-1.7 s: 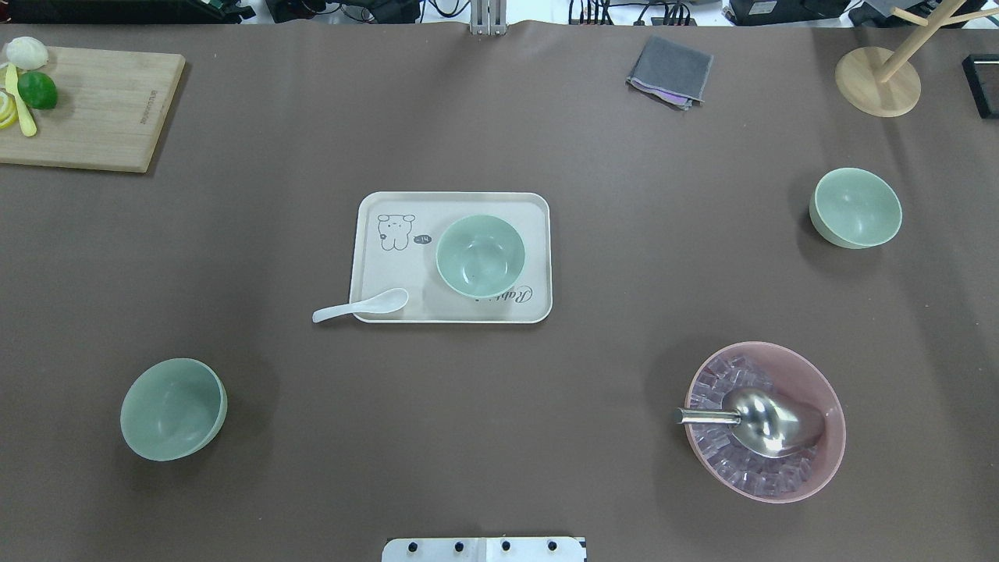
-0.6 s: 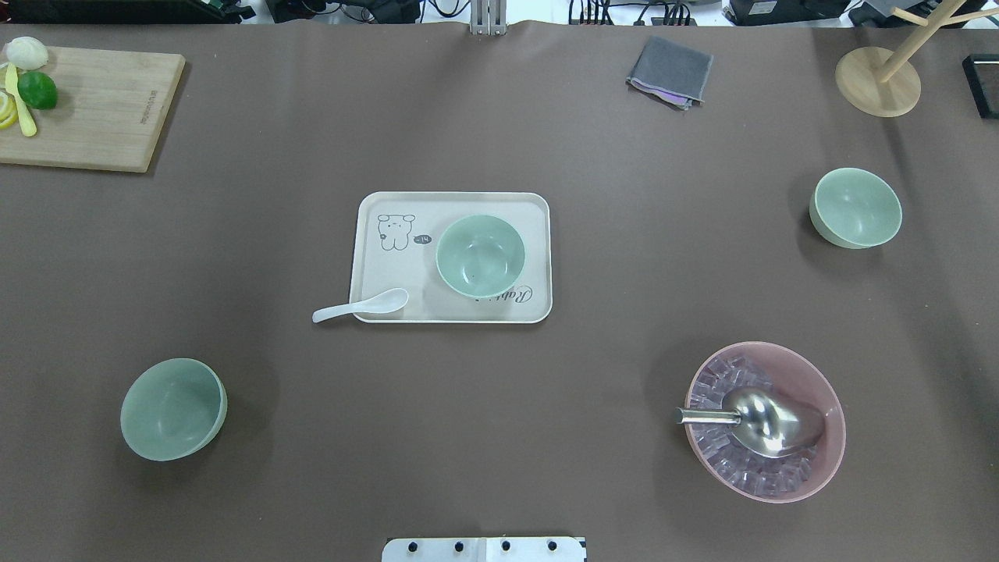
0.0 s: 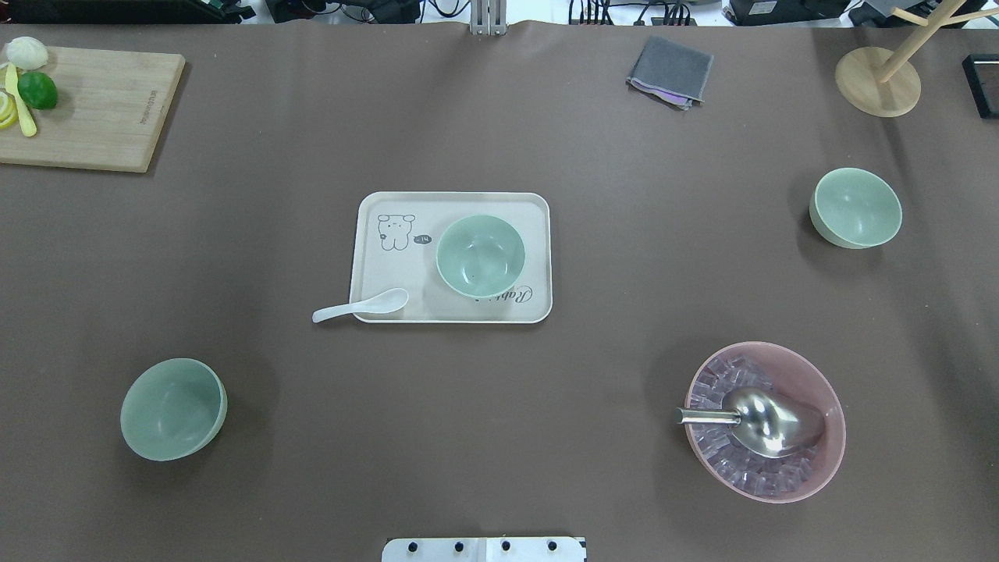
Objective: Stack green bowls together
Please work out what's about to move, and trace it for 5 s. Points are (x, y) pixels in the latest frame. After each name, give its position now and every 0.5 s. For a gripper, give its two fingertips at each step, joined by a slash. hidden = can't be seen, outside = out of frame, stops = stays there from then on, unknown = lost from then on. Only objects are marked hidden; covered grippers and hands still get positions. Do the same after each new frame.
robot's left gripper: outside outside outside (18, 291)/(64, 302) (93, 348)/(140, 364) (119, 378)/(161, 396) (141, 385)/(153, 391) (139, 381)/(146, 385) (140, 382)/(147, 385) stops
robot's right gripper: outside outside (982, 172)/outside (961, 161)/outside (962, 163)/outside (963, 164)/outside (962, 165)/outside (962, 166)/outside (962, 167)/outside (964, 169)/outside (966, 174)/outside

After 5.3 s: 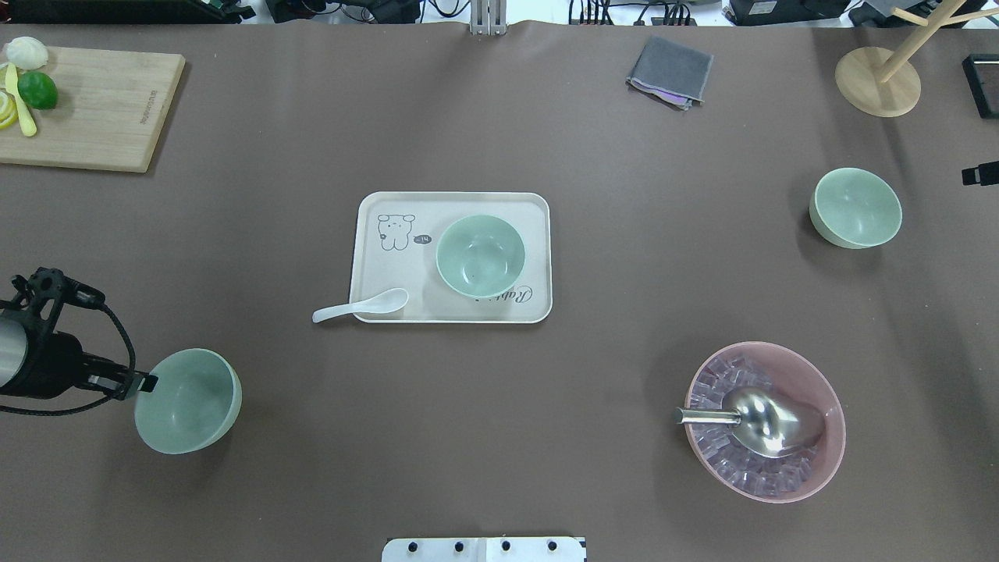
mint green bowl: (187, 401) (219, 363) (325, 292) (377, 270) (428, 249) (479, 227) (487, 235) (486, 242) (484, 247) stops
robot's left gripper: (151, 381)/(153, 382) (176, 349)/(178, 350) (280, 283)/(282, 284) (369, 245)/(372, 245) (417, 213)/(419, 213) (438, 228)/(440, 227) (441, 241)/(443, 240) (442, 249)/(444, 248) (439, 251)/(441, 250) stops

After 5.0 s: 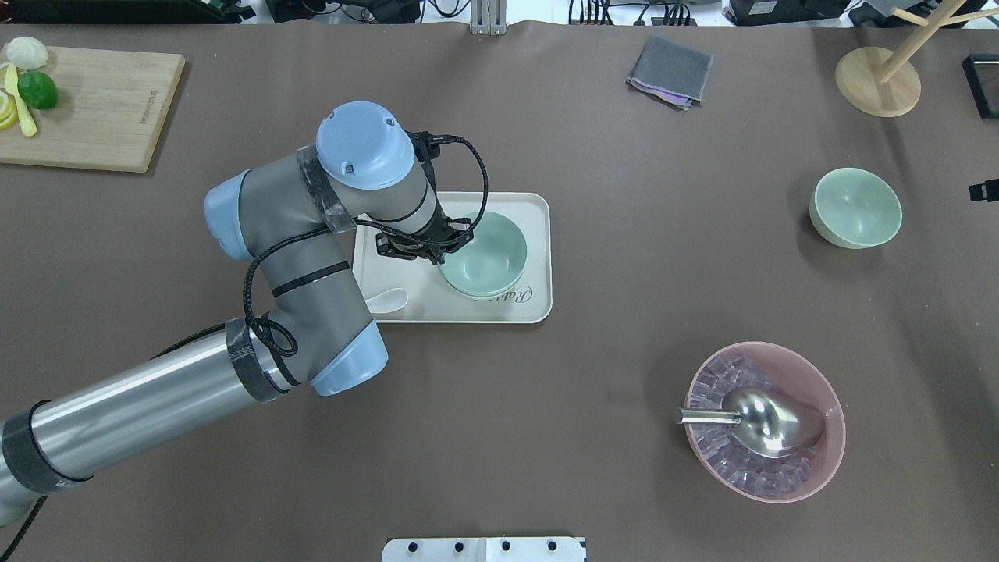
mint green bowl: (855, 208) (855, 208) (855, 208) (855, 208) (855, 208) (855, 208) (855, 208) (855, 208) (846, 203) (818, 189) (784, 175)
robot's left gripper: (438, 259)/(440, 258) (437, 258)/(439, 258) (435, 259)/(438, 259) (424, 256)/(458, 251) (336, 223)/(400, 218) (142, 165)/(207, 176) (32, 205)/(95, 213) (26, 209)/(89, 216) (27, 208)/(89, 216) (24, 210)/(87, 217) (1, 229)/(65, 236)
robot's right gripper: (975, 192)/outside (975, 192)/outside (975, 192)/outside (975, 192)/outside (963, 196)/outside (914, 190)/(971, 182) (884, 192)/(937, 186) (881, 210)/(923, 207) (885, 216)/(904, 215) (882, 206)/(885, 206) (820, 176)/(823, 176)

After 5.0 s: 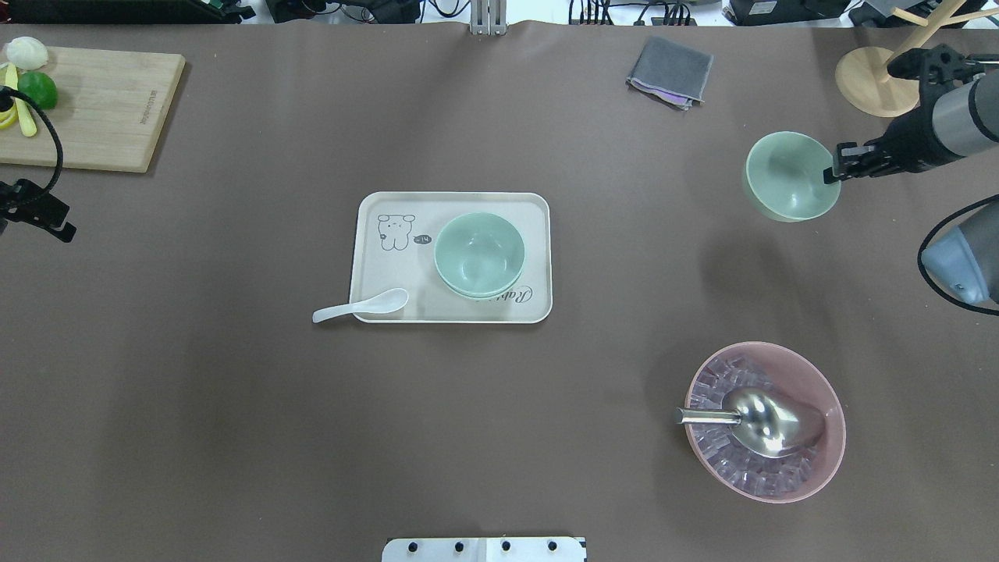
mint green bowl: (791, 176) (657, 165) (558, 207) (497, 229) (483, 237) (478, 239) (473, 239) (473, 244) stops
robot's left gripper: (4, 228)/(67, 235) outside outside outside outside outside stops
robot's right gripper: (826, 177)/(829, 177) (691, 162)/(694, 162) (593, 203)/(596, 203) (543, 223)/(546, 223) (528, 232)/(531, 232) (522, 231)/(525, 231) (518, 233)/(521, 232) (517, 238)/(520, 238) (519, 239)/(522, 239) (511, 242)/(529, 240) (489, 233)/(547, 230)

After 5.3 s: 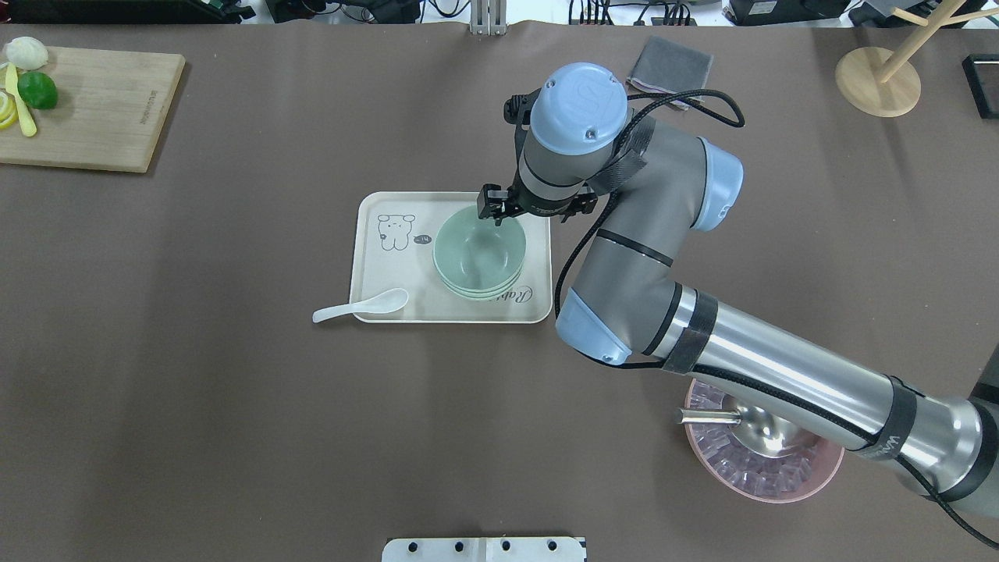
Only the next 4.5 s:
robot's right gripper: (500, 219)/(559, 216) (587, 191)/(646, 180) (709, 169)/(769, 155) (883, 195)/(943, 175) outside outside outside stops

